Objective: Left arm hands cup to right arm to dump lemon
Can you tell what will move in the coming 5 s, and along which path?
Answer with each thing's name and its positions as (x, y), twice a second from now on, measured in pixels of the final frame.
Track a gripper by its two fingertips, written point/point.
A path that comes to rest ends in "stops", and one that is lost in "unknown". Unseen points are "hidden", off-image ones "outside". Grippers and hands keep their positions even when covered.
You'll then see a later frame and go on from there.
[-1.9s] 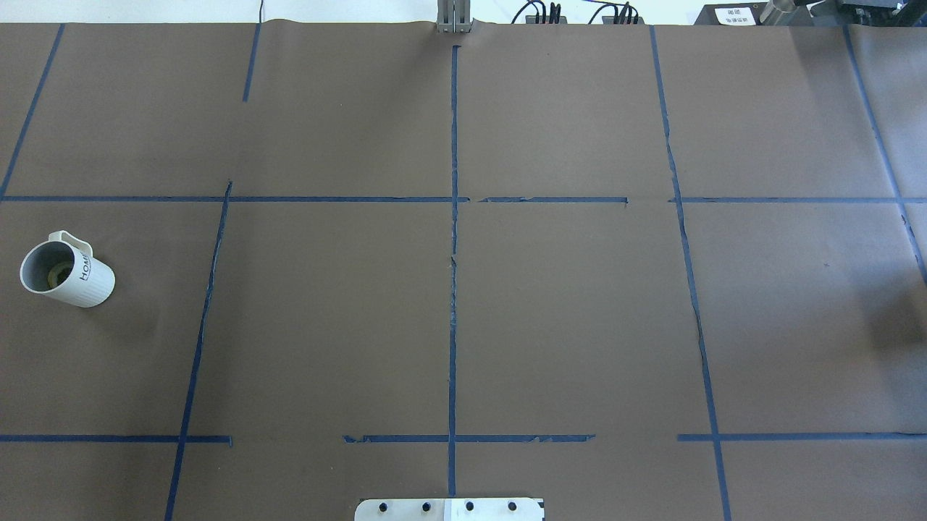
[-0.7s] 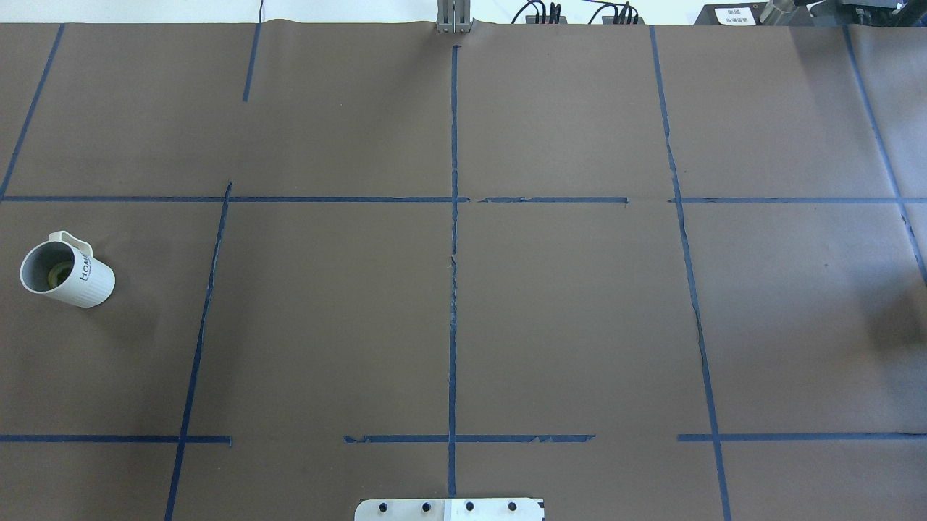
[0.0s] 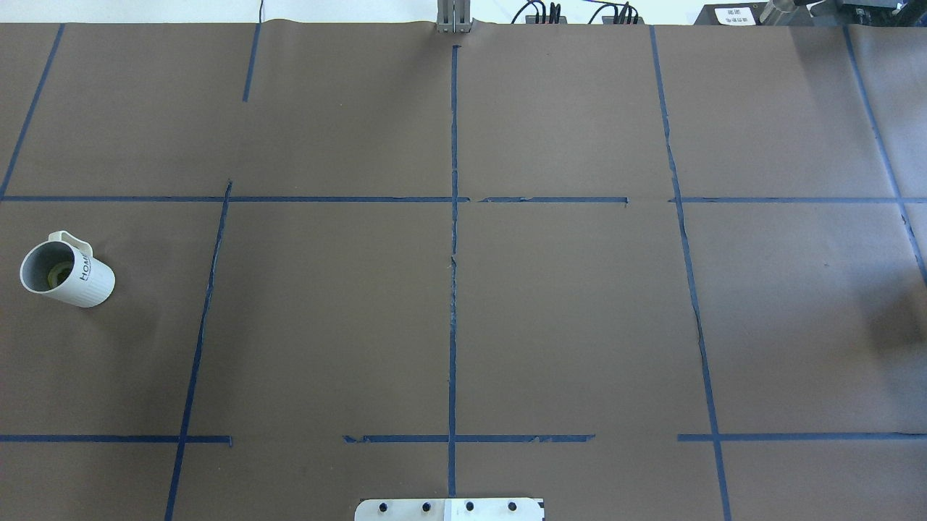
white mug: (68, 272) (68, 272) (68, 272) (68, 272) (70, 269) (76, 259) (87, 246) (186, 182) (275, 175) (336, 171) (361, 164)
yellow lemon: (61, 275) (61, 275) (61, 275) (61, 275) (63, 272) (69, 263) (78, 250) (177, 188) (264, 182) (310, 182) hidden
robot's left gripper: outside outside outside/(36, 250) outside/(48, 265) (23, 267)/(35, 266) (35, 256)/(37, 256) (61, 226)/(63, 226) (144, 167)/(146, 167) (246, 173)/(248, 173) (309, 164)/(311, 163) (326, 160)/(328, 159)
robot's right gripper: outside outside outside outside outside outside outside outside (825, 139)/(858, 106) (710, 141)/(738, 105) (570, 169)/(604, 132)

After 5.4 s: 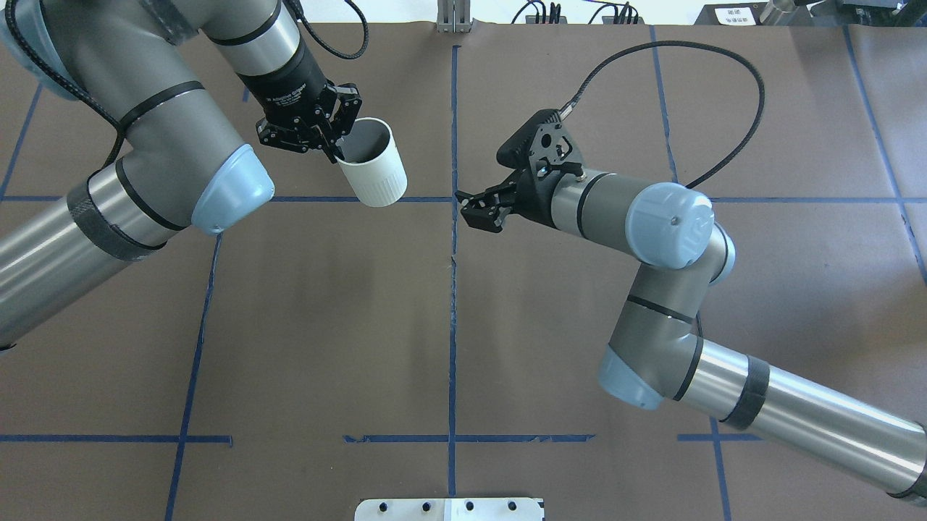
white mug: (372, 162) (385, 165) (410, 181) (421, 195) (427, 196) (430, 196) (432, 197) (449, 193) (525, 172) (600, 151) (726, 180)
robot's left gripper: (336, 158)/(338, 157) (355, 165)/(357, 164) (376, 178)/(378, 177) (388, 195)/(390, 194) (399, 196)/(401, 195) (400, 195)/(402, 194) (392, 198)/(406, 191) (329, 176)/(390, 147) (233, 170)/(294, 157) (168, 167)/(228, 168) (118, 165)/(180, 170)
robot's right gripper: (468, 193)/(508, 155) (411, 215)/(456, 175) (403, 221)/(448, 181) (405, 223)/(450, 183) (407, 225)/(451, 185) (406, 225)/(450, 186) (406, 220)/(448, 190) (414, 220)/(455, 190) (452, 201)/(493, 173) (561, 172)/(604, 150) (704, 180)/(753, 162)

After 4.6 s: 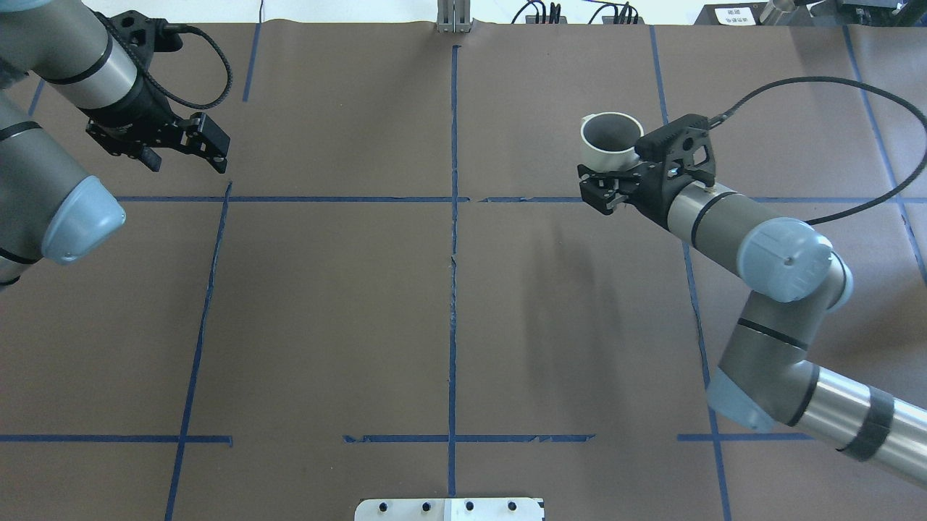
white mug: (608, 149) (739, 184) (871, 219) hidden hidden hidden hidden hidden hidden hidden hidden
robot's left gripper: (161, 166)/(222, 168) (116, 166)/(177, 170) (101, 171)/(164, 173) (103, 174)/(167, 175) stops
robot's right gripper: (575, 170)/(618, 149) (720, 184)/(769, 165) (844, 222)/(893, 203) outside outside outside outside outside outside outside outside

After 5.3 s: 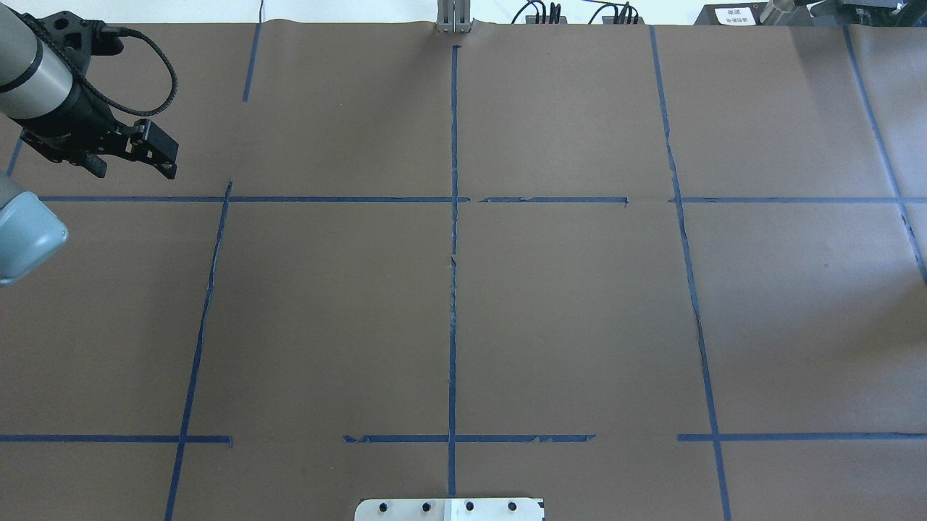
robot's right gripper: outside outside outside outside outside outside outside outside outside outside (919, 148)/outside

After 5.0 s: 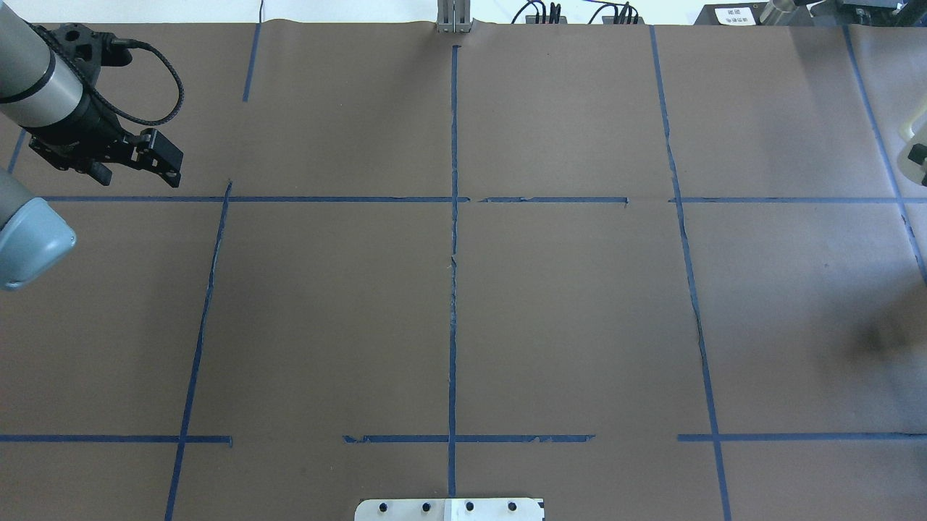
white mug: (924, 148) (818, 127) (696, 122) (568, 139) (476, 161) (461, 171) (443, 184) (437, 188) stops
robot's left gripper: (113, 180)/(176, 182) (128, 186)/(190, 189) (171, 193)/(232, 196) (230, 178)/(292, 172) (280, 169)/(343, 158) (319, 168)/(383, 150) (352, 170)/(416, 149) (359, 176)/(417, 157) (378, 197)/(428, 181) (394, 199)/(419, 191) (405, 196)/(408, 195)
robot's right gripper: (924, 149)/outside (808, 134)/(854, 110) (673, 134)/(716, 106) (549, 156)/(592, 129) (459, 177)/(506, 153) (442, 189)/(489, 166) (427, 199)/(475, 175) (420, 206)/(468, 182) stops

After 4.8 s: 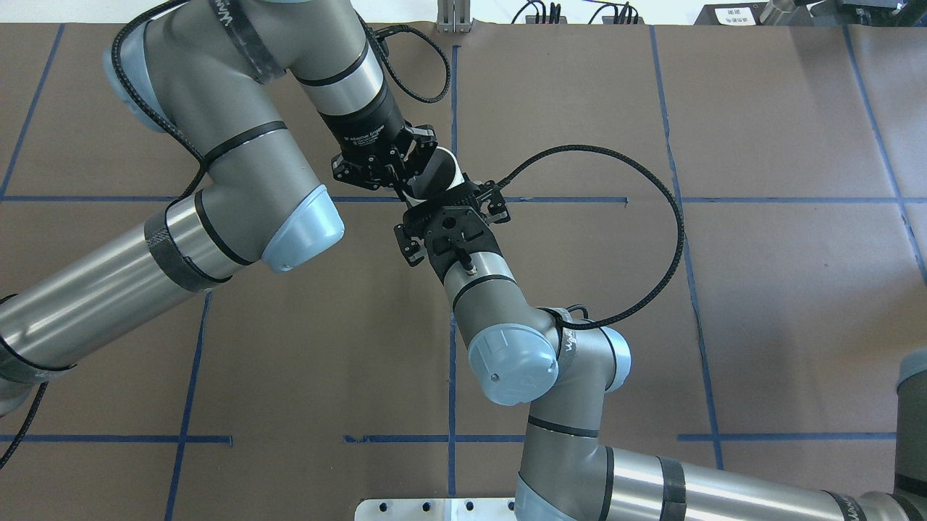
white mug: (433, 188) (433, 188) (433, 188) (432, 187) (368, 179) (294, 171) (220, 163) (140, 200) (81, 246) (68, 262) (67, 266)
robot's left gripper: (405, 196)/(408, 195) (405, 196)/(407, 195) (405, 195)/(408, 194) (403, 193)/(406, 192) (380, 152)/(383, 151) (295, 122)/(298, 121) (179, 152)/(181, 152) (92, 205)/(94, 204) (43, 247)/(46, 246) (30, 264)/(33, 263) (18, 263)/(44, 264)
robot's right gripper: (414, 203)/(462, 179) (414, 203)/(464, 179) (413, 207)/(468, 180) (413, 213)/(468, 186) (410, 220)/(464, 193) (411, 209)/(467, 184) (465, 167)/(518, 146) (558, 120)/(610, 106) (673, 97)/(722, 84) (749, 95)/(797, 76) (788, 112)/(834, 91)

